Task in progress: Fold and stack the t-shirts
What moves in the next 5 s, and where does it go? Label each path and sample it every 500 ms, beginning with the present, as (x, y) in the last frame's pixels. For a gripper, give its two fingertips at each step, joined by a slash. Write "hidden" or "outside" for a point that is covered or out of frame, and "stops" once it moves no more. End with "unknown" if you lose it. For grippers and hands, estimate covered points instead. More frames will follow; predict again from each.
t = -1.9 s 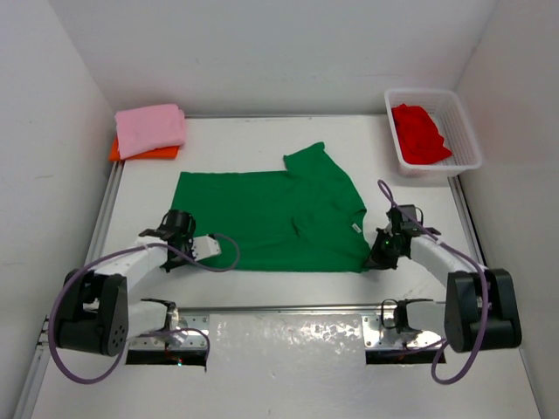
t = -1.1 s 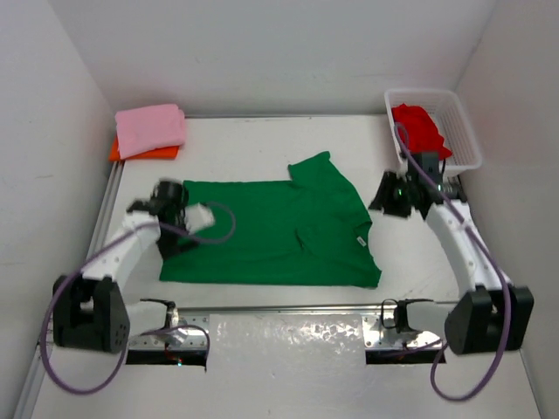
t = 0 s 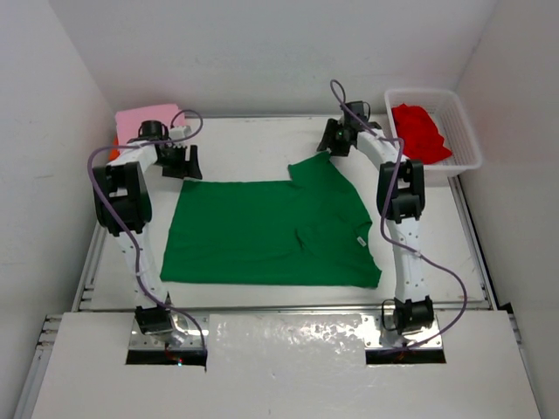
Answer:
green t-shirt: (276, 229) (275, 230) (271, 235) (270, 237) (270, 238) (270, 239) (270, 243) (273, 246) stops
robot's left gripper: (187, 177)/(201, 178) (191, 189)/(191, 189) (179, 198)/(179, 198) (180, 176)/(193, 178) (192, 180)/(201, 181) (193, 187)/(193, 187) (185, 195)/(185, 195) (184, 220)/(184, 221) (176, 229)/(179, 238) (174, 234)/(177, 245) (175, 239)/(175, 239)
robot's right gripper: (319, 150)/(329, 153) (322, 161)/(322, 161) (341, 194)/(341, 194) (335, 200)/(335, 200) (335, 201)/(335, 201) (336, 199)/(336, 199) (342, 205)/(342, 205) (345, 234)/(345, 234) (345, 239)/(345, 239) stops

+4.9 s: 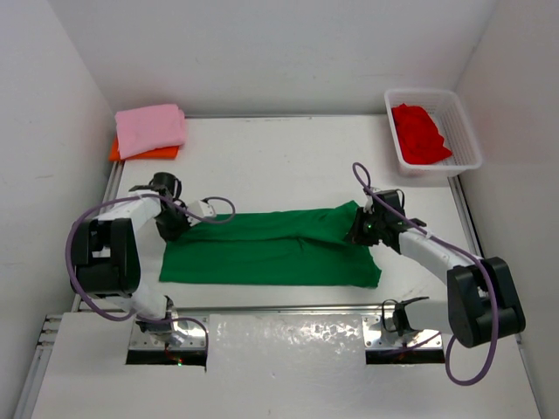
robot's left gripper: (174, 239)/(174, 239) (175, 191)/(175, 191) (174, 210)/(174, 210) (171, 228)/(172, 229) (190, 174)/(197, 188) (302, 226)/(306, 239) (316, 225)/(318, 228) (314, 229)/(315, 232) (318, 230)/(319, 234) (316, 234)/(316, 234) (303, 257)/(303, 257)
robot's right gripper: (345, 239)/(345, 239) (340, 194)/(340, 194) (344, 210)/(344, 210) (343, 238)/(343, 238) (341, 250)/(341, 250) (336, 249)/(336, 249) (336, 249)/(336, 249) (341, 250)/(341, 250) (341, 251)/(341, 251) (342, 248)/(342, 248) (339, 265)/(344, 264)

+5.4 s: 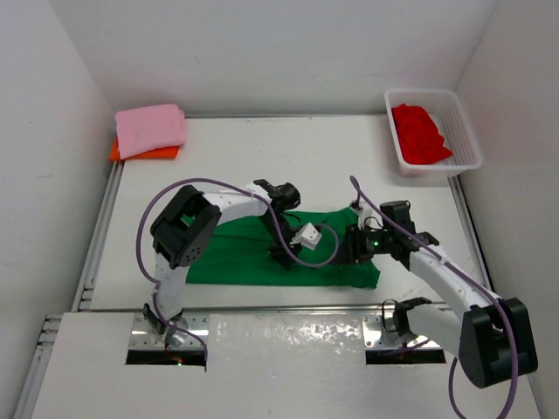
green t-shirt: (272, 247) (272, 247) (271, 247) (271, 247) (271, 247) (270, 247) (267, 245) (265, 216) (264, 210) (262, 206) (261, 203)
robot's left gripper: (294, 263)/(290, 268) (303, 231)/(299, 245) (200, 208)/(209, 216) (173, 220)/(184, 227) (173, 220)/(184, 226) (166, 187)/(182, 194) (169, 207)/(173, 209) (164, 214)/(170, 217) (159, 223)/(170, 227) (154, 202)/(166, 206) (165, 223)/(174, 230)
robot's right gripper: (329, 260)/(334, 259) (356, 217)/(362, 219) (349, 214)/(357, 216) (354, 217)/(354, 217) (356, 218)/(361, 220) (361, 188)/(375, 190) (358, 215)/(363, 216) (330, 154)/(338, 155) (330, 127)/(349, 131) (354, 181)/(365, 184) (344, 162)/(350, 164)

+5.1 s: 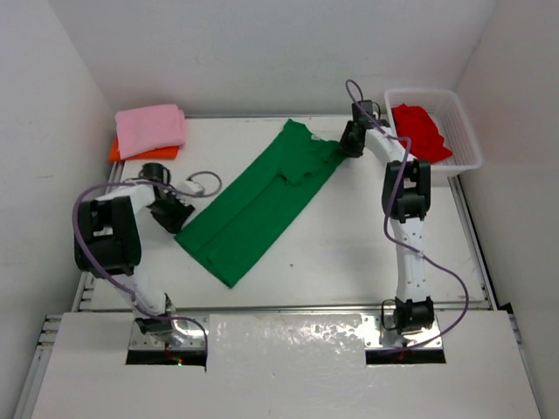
green t-shirt: (261, 203) (273, 197) (271, 197) (271, 197) (277, 200) (286, 203) (295, 207) (295, 207) (295, 195) (295, 183) (295, 176)
robot's left gripper: (173, 226)/(181, 234) (209, 235)/(213, 246) (176, 214)/(186, 224) (178, 203)/(190, 213) (177, 205)/(189, 215) (237, 212)/(241, 227) (255, 256)/(243, 269) (255, 271)/(242, 280) (257, 274)/(257, 274) (273, 212)/(273, 212) (261, 181)/(261, 181)
robot's right gripper: (341, 152)/(347, 154) (333, 125)/(345, 133) (319, 183)/(339, 191) (270, 268)/(286, 276) (270, 278)/(270, 278) (314, 282)/(314, 282) (326, 285)/(335, 288) (328, 285)/(340, 287) (324, 281)/(325, 282) (324, 221)/(324, 221) (322, 180)/(322, 180)

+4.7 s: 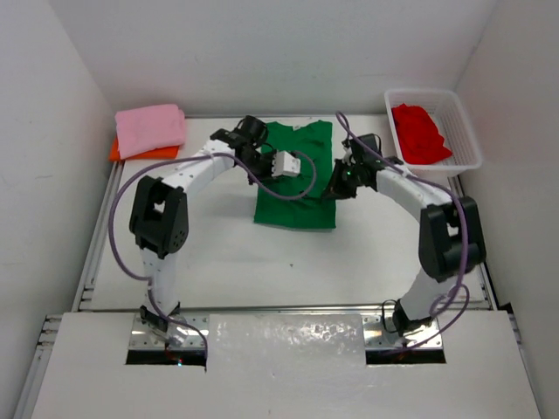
green t-shirt: (295, 177) (295, 175) (295, 175) (295, 175) (295, 171) (295, 170) (295, 170) (295, 170) (295, 170) (296, 172) (293, 211)
robot's left gripper: (271, 182)/(271, 182) (264, 177)/(264, 177) (260, 161)/(263, 169) (249, 138)/(253, 144) (266, 167)/(270, 171) (253, 160)/(258, 163) (251, 138)/(258, 149) (267, 213)/(262, 228) (265, 210)/(265, 214) (262, 212)/(262, 212) (251, 256)/(251, 256)
robot's right gripper: (323, 197)/(323, 197) (326, 182)/(326, 182) (333, 165)/(339, 167) (318, 166)/(318, 166) (310, 170)/(310, 170) (329, 163)/(329, 163) (343, 161)/(356, 165) (331, 211)/(344, 215) (323, 212)/(329, 215) (326, 220)/(326, 220) (329, 259)/(329, 259)

